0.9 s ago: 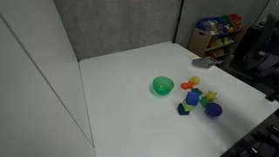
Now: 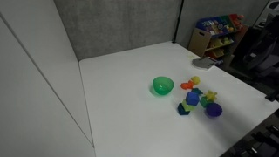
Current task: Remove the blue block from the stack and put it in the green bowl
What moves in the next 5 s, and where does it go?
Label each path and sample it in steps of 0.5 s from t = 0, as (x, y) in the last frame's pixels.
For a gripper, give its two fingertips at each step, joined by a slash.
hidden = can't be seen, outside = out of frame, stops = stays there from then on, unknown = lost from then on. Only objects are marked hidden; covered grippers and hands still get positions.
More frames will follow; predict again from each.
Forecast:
blue block: (192, 99) (192, 99) (192, 99) (192, 99) (192, 99) (192, 99) (192, 99) (189, 96) (186, 84) (184, 74) (177, 73)
gripper: (251, 57)/(247, 62) (239, 65)/(234, 70) (223, 76)/(214, 81) (211, 84)/(199, 87) (205, 88)/(190, 90) (203, 93)/(188, 94) (199, 97)/(184, 97) (193, 97)/(185, 97) (190, 85)/(182, 85) (187, 74)/(181, 75) (180, 70)/(174, 72)

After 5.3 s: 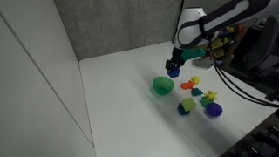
blue block: (174, 72) (171, 77) (168, 81) (168, 85) (173, 87) (176, 87) (176, 87) (175, 88) (173, 89) stops
green bowl: (163, 85) (163, 85) (163, 85) (165, 86) (169, 87) (173, 88) stops
gripper: (176, 72)/(171, 74) (170, 75)/(165, 77) (167, 81)/(162, 83) (170, 85)/(165, 87) (175, 87)/(170, 90) (179, 87)/(175, 90) (178, 86)/(174, 89) (179, 83)/(172, 88) (181, 73)/(173, 77) (192, 64)/(183, 68) (209, 60)/(199, 65)

